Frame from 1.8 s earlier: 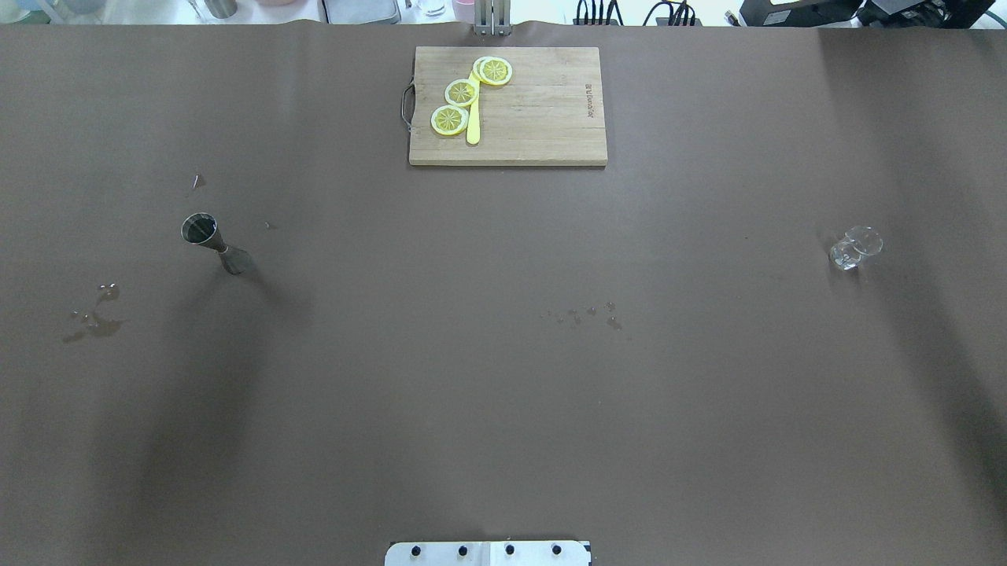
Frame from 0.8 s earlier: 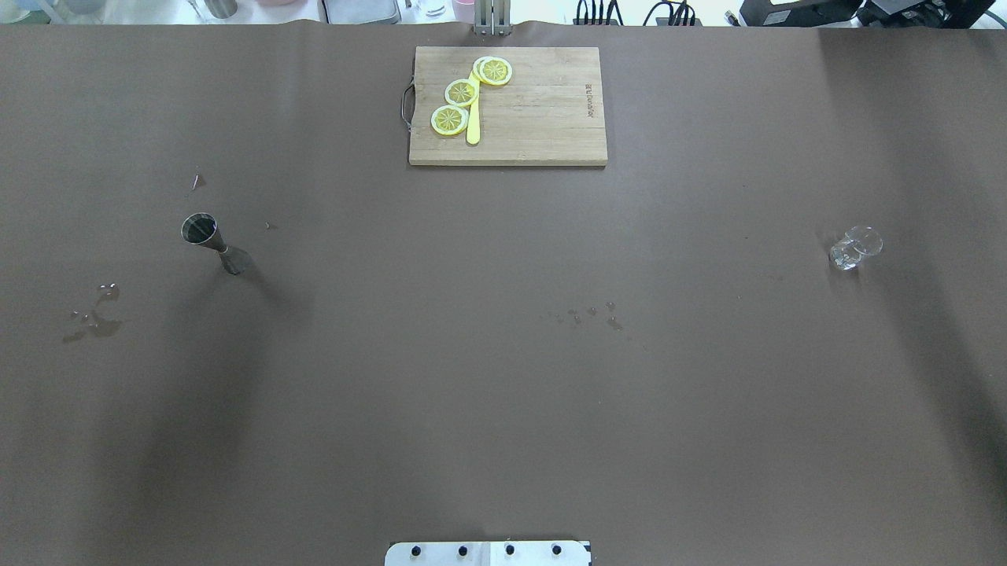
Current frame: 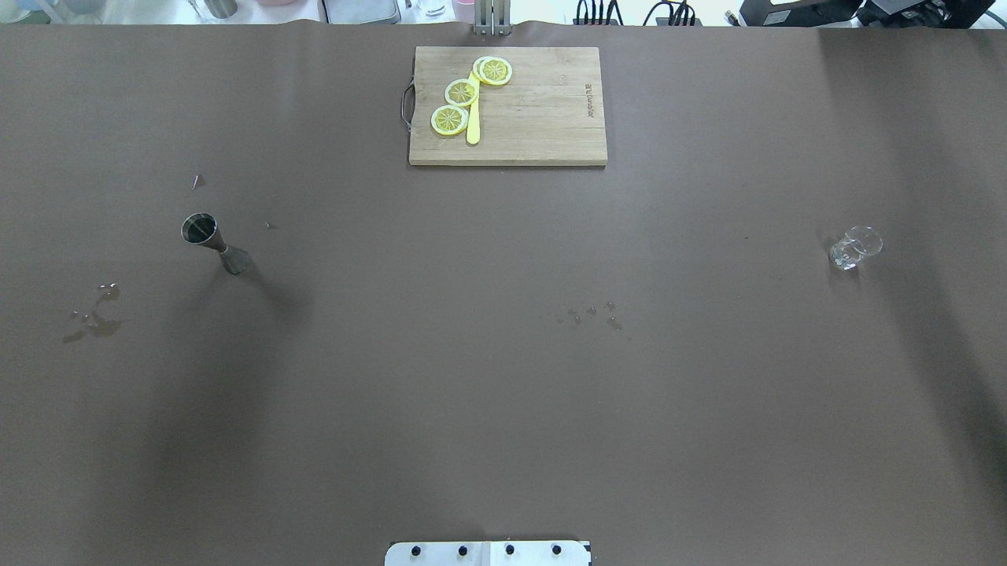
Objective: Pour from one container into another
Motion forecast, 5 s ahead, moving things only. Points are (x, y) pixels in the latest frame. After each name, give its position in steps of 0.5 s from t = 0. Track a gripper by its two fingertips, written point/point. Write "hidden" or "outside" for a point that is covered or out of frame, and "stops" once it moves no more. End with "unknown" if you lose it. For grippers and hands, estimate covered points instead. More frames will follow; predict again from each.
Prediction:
robot's left gripper: outside outside outside outside outside outside/(58, 117) (15, 130)/(87, 106) (65, 136)/(134, 113) (118, 167)/(186, 150) (157, 200)/(221, 185) (159, 211)/(222, 195)
robot's right gripper: outside outside outside outside (995, 242)/outside (974, 245)/outside (957, 263)/(996, 231) (933, 261)/(968, 229) (901, 257)/(935, 223) (877, 263)/(911, 226) (882, 269)/(915, 232)

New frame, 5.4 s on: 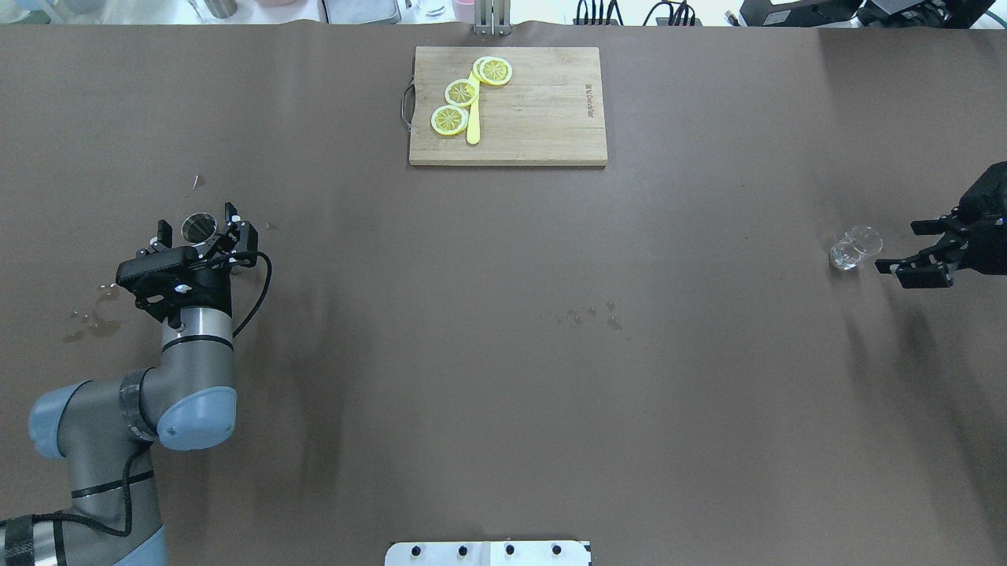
steel jigger: (217, 244) (217, 244) (217, 244) (217, 244) (217, 244) (217, 243) (217, 242) (217, 239) (219, 233) (223, 224) (243, 221)
robot's left gripper: (170, 221)/(230, 206) (180, 229)/(239, 214) (185, 236)/(242, 220) (188, 238)/(240, 224) (198, 238)/(233, 229) (206, 238)/(232, 232) (211, 237)/(228, 233) (214, 234)/(228, 231) (216, 227)/(230, 224) (222, 219)/(236, 217) (237, 216)/(252, 215)
robot's right gripper: (878, 265)/(912, 229) (873, 266)/(906, 231) (866, 264)/(899, 229) (851, 258)/(884, 225) (844, 258)/(876, 225) (835, 260)/(867, 227) (834, 262)/(865, 229) (832, 261)/(864, 229) (832, 261)/(862, 231) (829, 263)/(856, 235) (829, 263)/(854, 238)

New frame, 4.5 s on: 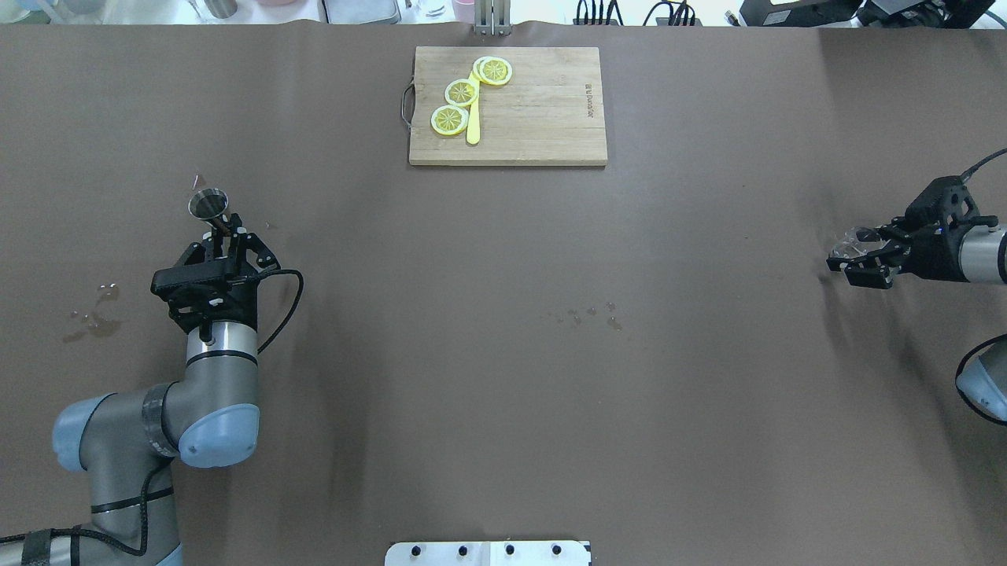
steel jigger: (223, 223) (244, 221) (273, 220) (315, 219) (375, 226) (433, 236) (482, 244) (525, 242) (551, 250) (569, 253) (573, 253)
small clear glass cup: (856, 247) (856, 247) (856, 247) (854, 248) (849, 244) (845, 211) (804, 159) (763, 155) (725, 180) (692, 195) (665, 201)
robot's left gripper: (222, 218)/(237, 216) (239, 217)/(254, 216) (268, 220)/(283, 220) (312, 219)/(327, 221) (371, 228)/(385, 232) (429, 238)/(442, 246) (478, 242)/(488, 252) (526, 238)/(534, 251) (548, 247)/(554, 260) (566, 250)/(572, 264) (570, 248)/(576, 262)
robot's right gripper: (829, 263)/(856, 235) (830, 263)/(854, 238) (831, 263)/(852, 241) (831, 261)/(847, 244) (829, 258)/(844, 241) (820, 228)/(834, 208) (780, 180)/(795, 157) (742, 181)/(758, 157) (709, 208)/(726, 183) (681, 220)/(697, 193) (652, 231)/(668, 204)

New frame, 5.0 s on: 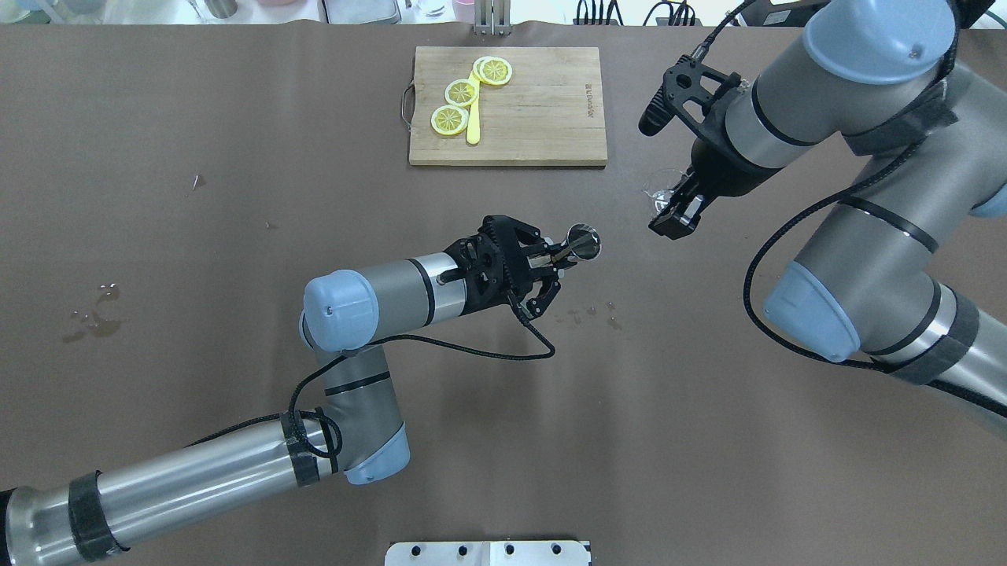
small clear glass cup: (667, 200) (647, 214) (634, 230) (634, 243) (633, 251) (628, 253) (625, 252) hidden hidden hidden hidden
robot's right gripper: (655, 230)/(671, 203) (638, 249)/(654, 221) (628, 266)/(643, 237) (632, 275)/(647, 245) (633, 284)/(647, 253) (630, 282)/(643, 251) (628, 279)/(643, 248) stops

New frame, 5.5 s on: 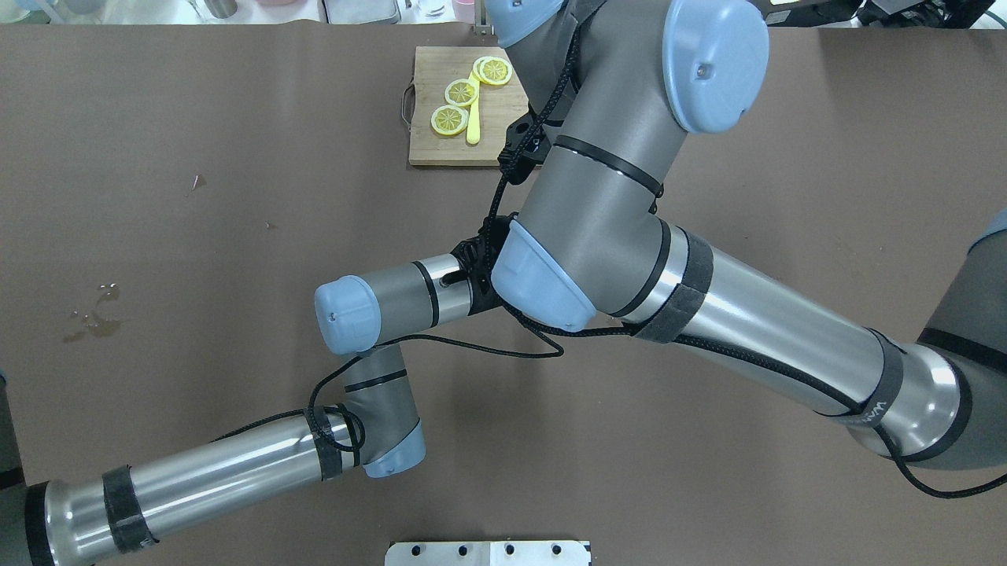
steel jigger: hidden (587, 245) (590, 243) (596, 241) (594, 228) (580, 215) (537, 211) (496, 206) (456, 195) (421, 182) (373, 173)
small clear glass cup: hidden hidden hidden (730, 178) (783, 160) (839, 157) (889, 153) (929, 160) (957, 174) (952, 185) (921, 201)
robot's left gripper: (588, 242)/(594, 256) (588, 242)/(594, 256) (594, 240)/(599, 254) (599, 235)/(604, 250) (599, 223)/(605, 238) (585, 210)/(592, 224) (543, 207)/(552, 222) (502, 200)/(511, 213) (461, 188)/(472, 200) (430, 174)/(442, 184) (378, 162)/(392, 168)
robot's right gripper: (634, 272)/(650, 241) (647, 268)/(662, 237) (674, 242)/(688, 210) (730, 215)/(745, 185) (775, 197)/(792, 168) (828, 192)/(847, 166) (870, 181)/(893, 160) (909, 187)/(933, 169) (939, 197)/(963, 181) (930, 203)/(952, 188) (895, 219)/(915, 202)

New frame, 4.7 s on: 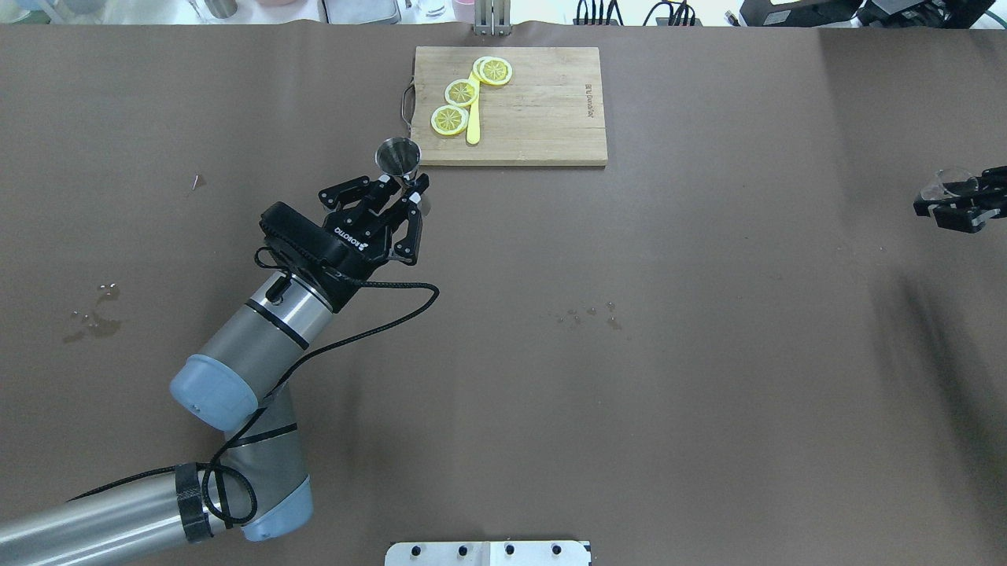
steel jigger: (408, 176) (353, 172) (317, 164) (290, 165) (269, 171) (249, 176) (237, 184) (229, 193) (223, 200) stops
small clear glass cup: (942, 189) (910, 209) (888, 222) (877, 232) (871, 236) (865, 240) stops
robot's left gripper: (413, 168)/(426, 176) (358, 163)/(373, 168) (320, 157)/(334, 160) (294, 159)/(308, 161) (263, 166)/(277, 167) (248, 171)/(262, 171) (239, 178)/(253, 178) (231, 187)/(244, 187) (224, 195)/(238, 194) stops
robot's right gripper: (917, 207)/(938, 192) (884, 225)/(904, 208) (864, 236)/(883, 219) (854, 244)/(872, 226) (850, 249)/(868, 231) (843, 251)/(861, 233) (838, 253)/(855, 235) (839, 254)/(856, 236) (839, 255)/(857, 236) (838, 264)/(871, 230) (841, 266)/(874, 232)

